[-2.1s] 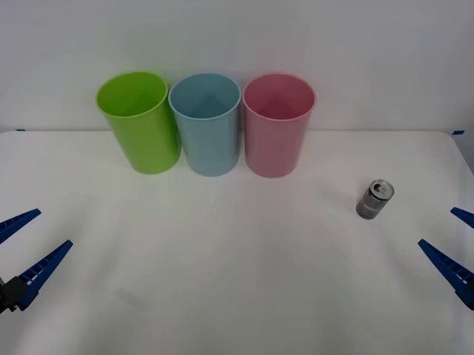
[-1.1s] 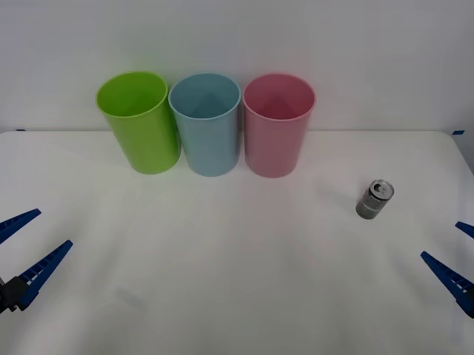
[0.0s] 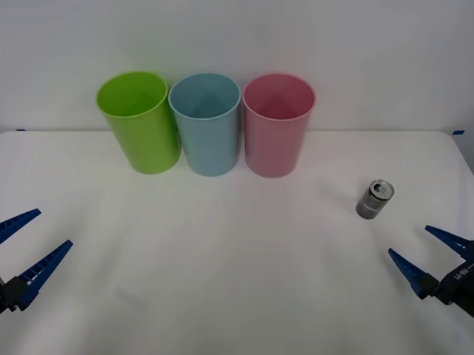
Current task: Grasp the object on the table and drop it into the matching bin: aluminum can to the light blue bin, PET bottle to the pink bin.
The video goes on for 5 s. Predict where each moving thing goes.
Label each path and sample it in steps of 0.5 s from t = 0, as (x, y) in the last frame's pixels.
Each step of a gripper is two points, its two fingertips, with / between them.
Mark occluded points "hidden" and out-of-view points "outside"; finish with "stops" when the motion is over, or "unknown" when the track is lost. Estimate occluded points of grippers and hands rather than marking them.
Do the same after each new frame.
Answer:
aluminum can: (375, 199) (375, 199) (375, 199) (375, 199) (375, 199) (373, 200) (371, 201) (369, 202) (375, 201) (378, 194) (367, 172)
robot's right gripper: (394, 250)/(428, 229) (376, 236)/(410, 218) (363, 223)/(396, 208) (355, 208)/(389, 195) (349, 200)/(383, 188) (348, 199)/(380, 187) (361, 196)/(367, 193) (361, 196)/(363, 195) (366, 194)/(368, 193) (370, 190)/(373, 189) (361, 167)/(363, 166)

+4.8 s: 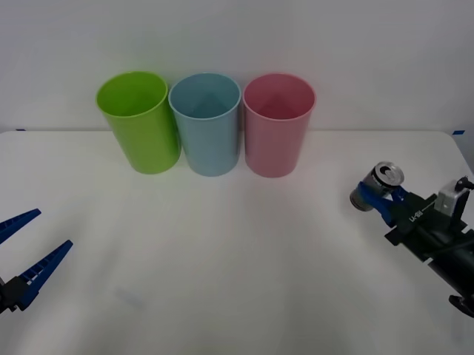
aluminum can: (377, 186) (351, 149) (326, 112) (294, 80) (260, 55) (228, 44) (206, 44) (200, 47) hidden hidden hidden
robot's right gripper: (365, 179)/(368, 177) (351, 145)/(353, 144) (321, 104)/(323, 102) (276, 74)/(278, 72) (247, 49)/(248, 47) (215, 40)/(217, 39) (190, 41)/(192, 40) (184, 46)/(196, 38) (174, 56)/(208, 31) (189, 57)/(222, 32) (213, 65)/(243, 38)

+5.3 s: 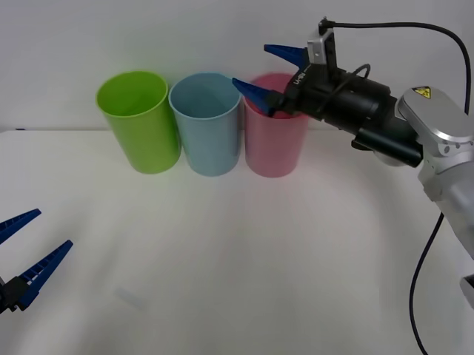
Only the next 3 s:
robot's right gripper: (236, 79)/(264, 49) (272, 103)/(301, 72) (307, 136)/(338, 105) (337, 180)/(372, 147) (368, 204)/(407, 174) (400, 227)/(441, 199) (420, 245)/(462, 217)

